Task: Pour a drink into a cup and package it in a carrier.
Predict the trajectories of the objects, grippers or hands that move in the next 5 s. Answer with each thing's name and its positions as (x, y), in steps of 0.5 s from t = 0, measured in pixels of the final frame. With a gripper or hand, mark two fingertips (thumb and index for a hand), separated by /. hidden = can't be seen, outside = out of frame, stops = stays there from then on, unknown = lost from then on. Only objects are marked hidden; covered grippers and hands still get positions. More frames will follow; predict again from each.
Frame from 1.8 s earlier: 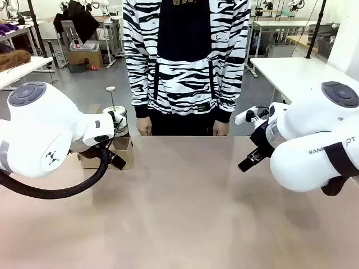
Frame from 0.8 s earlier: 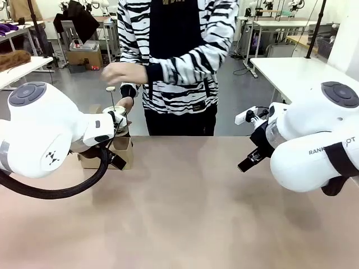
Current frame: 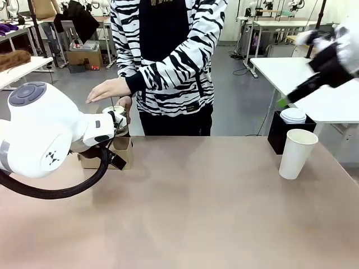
glass French press: (117, 122) (117, 122) (117, 122) (117, 122) (117, 122) (123, 112) (130, 100) (135, 91) (137, 91) (140, 92) (150, 91)
hand on the left: (117, 106)/(123, 118) (118, 105)/(123, 117) (119, 106)/(124, 117) (119, 107)/(124, 118) (119, 108)/(124, 118) (119, 95)/(117, 104) (124, 80)/(121, 90) (129, 68)/(126, 80) (129, 69)/(126, 81) (134, 69)/(130, 80) (144, 67)/(140, 78)
hand on the right: (102, 97)/(86, 103) (103, 104)/(90, 104) (104, 107)/(93, 105) (106, 110)/(96, 105) (108, 112)/(97, 107) (113, 98)/(103, 92) (126, 81)/(115, 77) (138, 68)/(125, 65) (141, 68)/(126, 66) (145, 69)/(130, 66) (156, 68)/(141, 64)
robot's right gripper: (292, 95)/(277, 104) (318, 100)/(312, 107) (314, 97)/(307, 105) (341, 105)/(339, 112) (335, 127)/(337, 135) (323, 136)/(325, 148) (320, 140)/(322, 152) (308, 148)/(311, 160) (298, 148)/(299, 159) (286, 149)/(285, 159) (281, 149)/(281, 157)

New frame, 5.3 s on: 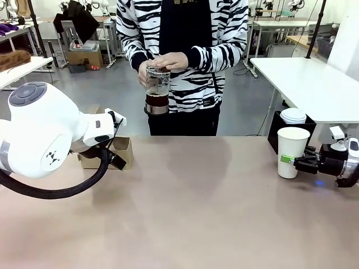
glass French press: (158, 90) (162, 84) (167, 75) (177, 77) (188, 87) (190, 93) (192, 99) (192, 98) (192, 98) (190, 98) (187, 98)
white paper cup: (292, 152) (285, 134) (248, 118) (220, 121) (215, 128) stops
hand on the left: (151, 67)/(148, 78) (155, 61)/(152, 73) (159, 54)/(156, 66) (169, 54)/(167, 67) (179, 64)/(179, 77) (187, 70)/(187, 81) (195, 76)/(194, 86) (197, 74)/(196, 85) (200, 73)/(198, 84) (192, 75)/(189, 85) (182, 78)/(178, 87)
hand on the right: (164, 68)/(149, 64) (171, 60)/(158, 54) (176, 50)/(165, 43) (187, 51)/(175, 45) (199, 64)/(187, 57) (199, 67)/(200, 70) (199, 71)/(213, 83) (200, 71)/(214, 84) (201, 71)/(215, 85) (195, 68)/(208, 81) (186, 64)/(199, 77)
robot's right gripper: (282, 149)/(281, 157) (284, 129)/(283, 137) (239, 114)/(234, 120) (211, 121)/(204, 126) (211, 126)/(205, 132) stops

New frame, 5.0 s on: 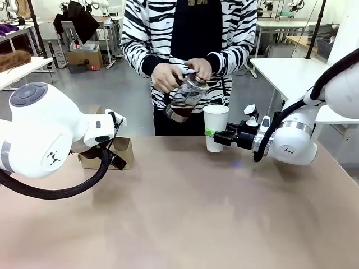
glass French press: (187, 98) (146, 106) (116, 118) (109, 121) stops
white plastic lid: hidden hidden hidden hidden hidden hidden hidden hidden (245, 83) (217, 108) (218, 110)
hand on the left: (182, 78)/(178, 87) (144, 83)/(138, 94) (119, 98)/(118, 107) (115, 107)/(115, 116) (116, 114)/(115, 123) (149, 125)/(148, 132) (181, 130)/(182, 135) (202, 137)/(206, 144) (204, 143)/(208, 152) stops
hand on the right: (186, 64)/(199, 77) (151, 67)/(146, 82) (118, 82)/(106, 97) (146, 100)/(140, 112) (188, 117)/(191, 127) (231, 113)/(236, 120) (267, 106)/(272, 114) (276, 85)/(281, 95) (238, 80)/(245, 91) (208, 110)/(215, 117) (204, 106)/(208, 117)

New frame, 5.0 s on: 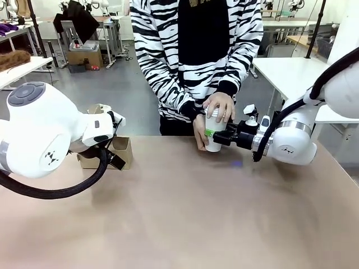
glass French press: (108, 122) (108, 122) (108, 122) (108, 122) (133, 118) (192, 108) (242, 89) hidden hidden hidden (301, 50)
white paper cup: (215, 128) (215, 128) (215, 128) (215, 128) (225, 111) (250, 69) (267, 43) (270, 40) stops
white plastic lid: (218, 110) (218, 110) (218, 110) (218, 110) (228, 90) (254, 41) (273, 6) (276, 1) stops
hand on the left: (207, 143)/(206, 151) (179, 133)/(178, 140) (136, 122)/(129, 124) (105, 105)/(99, 108) (127, 101)/(129, 109) (183, 92)/(183, 101) (235, 80)/(233, 88) (254, 49)/(254, 56) outside outside outside
hand on the right: (204, 106)/(208, 117) (223, 115)/(228, 122) (229, 122)/(233, 126) (228, 123)/(232, 128) (227, 121)/(231, 125) (224, 114)/(228, 117) outside outside outside outside outside
robot's left gripper: (123, 168)/(104, 155) (123, 168)/(104, 155) (123, 168)/(104, 155) (123, 168)/(104, 155) (123, 168)/(104, 155) (123, 168)/(104, 155) (123, 168)/(104, 155) (123, 168)/(104, 155) (123, 168)/(104, 155) (123, 167)/(104, 155) (107, 141)/(84, 130)
robot's right gripper: (211, 126)/(205, 131) (211, 126)/(205, 132) (211, 126)/(205, 132) (211, 126)/(205, 132) (214, 117)/(208, 123) (238, 73)/(233, 79) (256, 44)/(252, 46) stops

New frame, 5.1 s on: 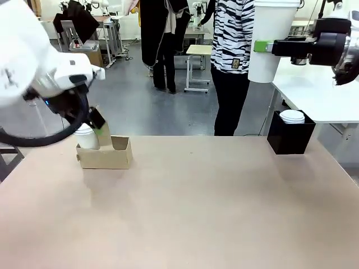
glass French press: (301, 50) (307, 59) (309, 62) stops
cardboard cup carrier: (104, 147) (104, 147) (104, 147) (104, 147) (104, 147) (104, 147) (104, 147) (99, 144) (88, 132) (112, 118) (154, 138)
white lidded paper cup: (89, 140) (89, 140) (89, 140) (89, 140) (89, 140) (89, 140) (89, 140) (82, 137) (70, 125) (90, 111) (132, 131)
hand on the left: outside (296, 53)/(298, 60) (302, 57)/(301, 65) (277, 64)/(274, 71) (217, 73)/(215, 79) (184, 85)/(182, 89) (162, 85)/(159, 89) (170, 86)/(168, 89) (171, 90)/(168, 94) (159, 97)/(156, 100) (151, 104)/(149, 108)
hand on the right: outside outside outside outside (241, 78)/(244, 81) (228, 81)/(230, 85) (215, 83)/(217, 86) (217, 89)/(219, 92) (219, 94)/(221, 98) (213, 96)/(215, 99) (214, 98)/(216, 102)
robot's left gripper: (101, 133)/(78, 123) (106, 119)/(80, 113) (117, 118)/(91, 114) (119, 118)/(93, 114) (105, 119)/(97, 118) (103, 116)/(102, 116) (100, 117)/(100, 117) (101, 117)/(100, 116) (84, 96)/(83, 96) (102, 65)/(101, 65) (154, 90)/(153, 90)

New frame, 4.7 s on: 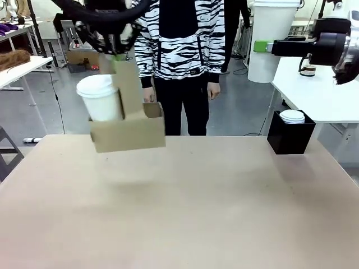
white paper cup: (270, 40) (270, 40) (270, 40) (270, 40) (270, 40) (270, 40) (265, 47) (253, 64) (237, 92) (234, 98) (223, 116)
white plastic lid: (277, 1) (277, 1) (277, 1) (277, 1) (277, 1) (277, 1) (271, 9) (258, 30) (242, 63) (239, 70) (227, 90)
cardboard cup carrier: (127, 117) (172, 152) (176, 166) (180, 179) (185, 192) stops
white lidded paper cup: (104, 110) (151, 145) (157, 158) (162, 172) (167, 186) stops
hand on the left: (153, 100)/(150, 103) (150, 108)/(148, 112) (156, 113)/(153, 117) (162, 119)/(159, 123) (168, 124)/(164, 128) (148, 132)/(144, 136) (149, 134)/(145, 138) (149, 134)/(145, 138) (162, 132)/(158, 137) (171, 132)/(167, 137) (169, 132)/(165, 136)
hand on the right: (209, 96)/(212, 99) (217, 99)/(219, 103) (221, 108)/(223, 111) (225, 116)/(227, 120) (229, 124)/(231, 128) (227, 128)/(228, 132) (223, 128)/(225, 132) (223, 127)/(225, 132) (234, 129)/(234, 133) (238, 129)/(238, 134) outside
robot's left gripper: (122, 70)/(121, 70) (169, 108)/(168, 108) (187, 143)/(186, 143) (188, 157)/(187, 157) (189, 159)/(188, 159) (189, 159)/(188, 159) (202, 155)/(178, 154) (200, 129)/(167, 129) (139, 101)/(114, 100) (131, 103)/(109, 100) (113, 102)/(98, 101)
robot's right gripper: (257, 44)/(254, 46) (257, 44)/(255, 46) (257, 44)/(255, 46) (257, 44)/(254, 46) (257, 44)/(254, 46) (257, 44)/(254, 46) (257, 45)/(254, 47) (239, 68)/(240, 72) (222, 88)/(228, 100) (219, 98)/(224, 111) (208, 115)/(215, 128)

